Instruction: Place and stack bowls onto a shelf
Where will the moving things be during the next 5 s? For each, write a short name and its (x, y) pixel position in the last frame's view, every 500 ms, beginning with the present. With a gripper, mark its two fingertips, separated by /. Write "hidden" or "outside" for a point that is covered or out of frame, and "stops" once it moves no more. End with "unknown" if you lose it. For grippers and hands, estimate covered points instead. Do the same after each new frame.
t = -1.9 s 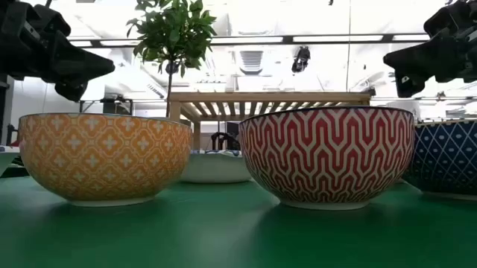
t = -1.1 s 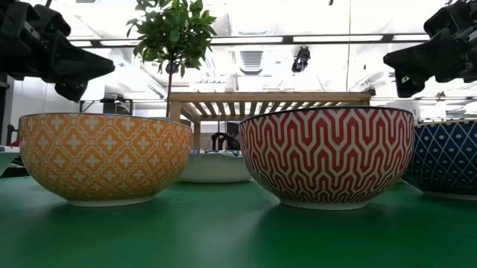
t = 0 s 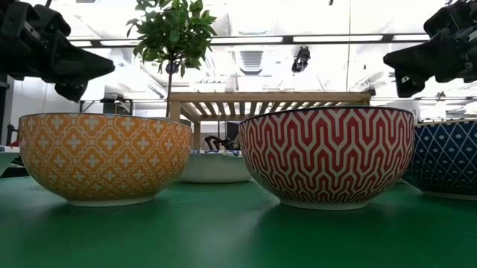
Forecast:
orange patterned bowl: (106, 158) (106, 158) (106, 158) (106, 158) (106, 158) (106, 158) (106, 158) (106, 158) (100, 151) (95, 144) (173, 80)
robot's left gripper: (113, 69)/(111, 67) (113, 69)/(111, 67) (111, 21)/(109, 16) (116, 1)/outside (121, 37)/(122, 33) (69, 71)/(66, 68) (131, 56)/(117, 43) (84, 92)/(42, 75) (69, 156)/(36, 155) (44, 131)/(43, 130) outside
robot's right gripper: (389, 73)/(389, 73) (389, 73)/(389, 73) (386, 37)/(386, 37) outside (372, 13)/(372, 13) (371, 17)/(371, 18) stops

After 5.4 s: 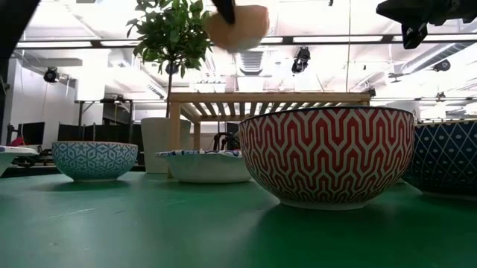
orange patterned bowl: (236, 28) (221, 77) (221, 79) (221, 85) stops
robot's left gripper: (232, 27)/(232, 27) (224, 72)/(224, 72) (222, 77)/(222, 77) (221, 88)/(221, 88) (223, 86)/(223, 85) (222, 44)/(222, 38) outside outside (157, 24)/(154, 18) (155, 30)/(151, 25) (155, 30)/(152, 25)
robot's right gripper: (371, 19)/(371, 19) (372, 24)/(372, 24) (372, 26)/(372, 26) (372, 26)/(372, 26) (372, 26)/(372, 27) (373, 30)/(373, 30) (353, 52)/(353, 52) (343, 59)/(343, 59) (345, 93)/(345, 93) (323, 109)/(323, 110) (335, 152)/(337, 150)

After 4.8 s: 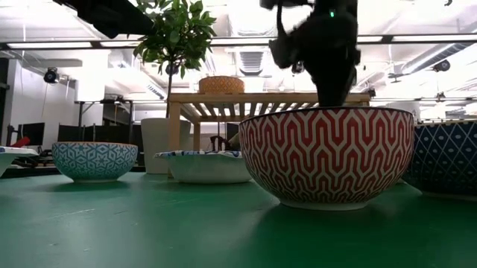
white paper bowl with blue rim: hidden hidden hidden (344, 128) (313, 72) (288, 29) (296, 65) (295, 90) stops
robot's right gripper: (325, 128)/(327, 130) (336, 161)/(337, 158) (333, 165)/(334, 162) (338, 153)/(338, 153) (318, 23)/(318, 23) outside (288, 62)/(288, 62) (289, 86)/(289, 86) (291, 81)/(292, 79) (301, 53)/(302, 54) outside

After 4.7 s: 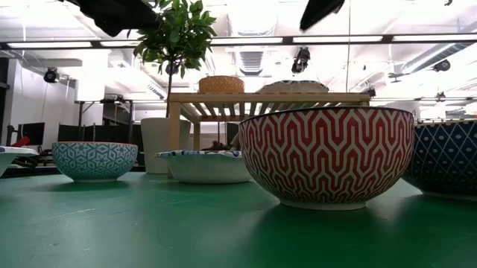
light blue patterned bowl: (95, 161) (95, 161) (95, 161) (95, 161) (97, 157) (101, 150) (127, 84) (171, 45) (198, 39) (213, 54) (218, 67)
robot's left gripper: (158, 24)/(155, 17) (150, 54)/(149, 44) (98, 115)/(92, 115) (88, 137)/(81, 141) (96, 151)/(92, 153) (91, 149)/(91, 149) (113, 70)/(113, 70) (167, 24)/(167, 24) (196, 29)/(196, 29) (211, 48)/(211, 48) (215, 57)/(215, 57)
robot's right gripper: (302, 24)/(302, 28) outside (337, 10)/(329, 21) (340, 21)/(332, 30) (340, 21)/(332, 30) (340, 21)/(332, 30) (342, 22)/(333, 31) (345, 27)/(336, 35) (348, 33)/(339, 40) stops

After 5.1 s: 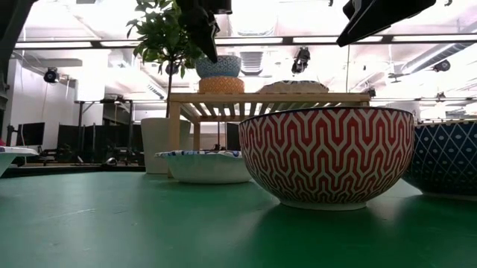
light blue patterned bowl: (218, 69) (219, 71) (220, 72) (221, 74) (221, 69) (220, 69) (220, 72) (220, 76) (221, 80) stops
robot's left gripper: (215, 60)/(215, 60) (217, 62)/(217, 62) (217, 64)/(217, 64) (220, 64)/(220, 64) (221, 55)/(221, 55) (219, 58)/(219, 57) (220, 59)/(219, 58) (220, 47)/(219, 42) (194, 43)/(191, 39) (182, 37)/(179, 32) (178, 25)/(176, 21)
robot's right gripper: (349, 34)/(339, 40) (348, 34)/(339, 40) (347, 35)/(338, 41) (347, 35)/(338, 41) (349, 37)/(340, 43) (349, 37)/(340, 44) (349, 38)/(341, 44) (356, 31)/(346, 40) (357, 29)/(349, 40) (329, 27)/(325, 36) (283, 55)/(281, 60)

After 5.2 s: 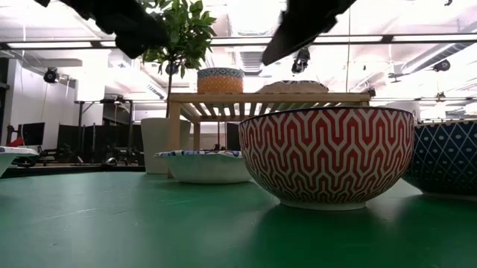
white paper bowl with blue rim: (212, 166) (212, 166) (212, 166) (220, 165) (224, 114) (246, 31) (277, 20) (286, 46) (295, 73) (294, 76) (294, 80)
robot's left gripper: (168, 41)/(166, 37) (161, 52)/(159, 48) (161, 49)/(159, 45) stops
robot's right gripper: (261, 60)/(260, 63) (218, 107)/(219, 107) (219, 161)/(220, 157) (222, 173)/(222, 171) (226, 113)/(226, 113) outside outside (289, 52)/(289, 52) (291, 69)/(291, 68) (289, 77)/(289, 77) (289, 77)/(289, 76)

